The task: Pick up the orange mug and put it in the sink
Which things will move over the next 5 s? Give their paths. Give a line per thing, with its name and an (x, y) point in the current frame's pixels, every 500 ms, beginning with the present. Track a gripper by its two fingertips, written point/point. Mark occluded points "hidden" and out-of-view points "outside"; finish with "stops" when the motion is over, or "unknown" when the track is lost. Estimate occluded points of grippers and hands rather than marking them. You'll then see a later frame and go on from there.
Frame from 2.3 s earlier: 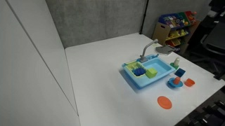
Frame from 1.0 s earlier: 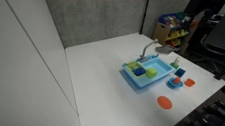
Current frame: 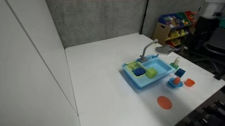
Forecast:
gripper: (197, 50)/(186, 53) (197, 54)/(186, 58) (195, 57)/(184, 60) (192, 64)/(182, 67) (193, 71)/(183, 74) (190, 76)/(180, 79) (186, 78)/(176, 81) (185, 77)/(176, 80) (191, 74)/(181, 76) (201, 76)/(190, 78) (201, 80)/(190, 82)

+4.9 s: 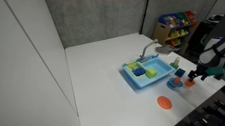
orange mug: (190, 83) (190, 83) (190, 83) (190, 83) (188, 82) (186, 78) (184, 71) (177, 65) (168, 64) (162, 65) (157, 66)
gripper: (202, 80)/(191, 81) (198, 80)/(187, 82) (195, 81)/(185, 82) (194, 82)/(184, 83) (191, 82)/(185, 83) (189, 77)/(183, 78) (188, 70)/(182, 70) (180, 64)/(174, 65) (168, 62)/(162, 63) (161, 63)/(156, 64) (159, 66)/(154, 67)

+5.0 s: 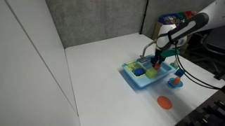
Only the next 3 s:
gripper: (159, 66)/(154, 67) (160, 65)/(152, 67) (162, 61)/(154, 63) (172, 56)/(164, 58) (188, 51)/(179, 54) (201, 38)/(191, 41) (215, 22)/(204, 24)

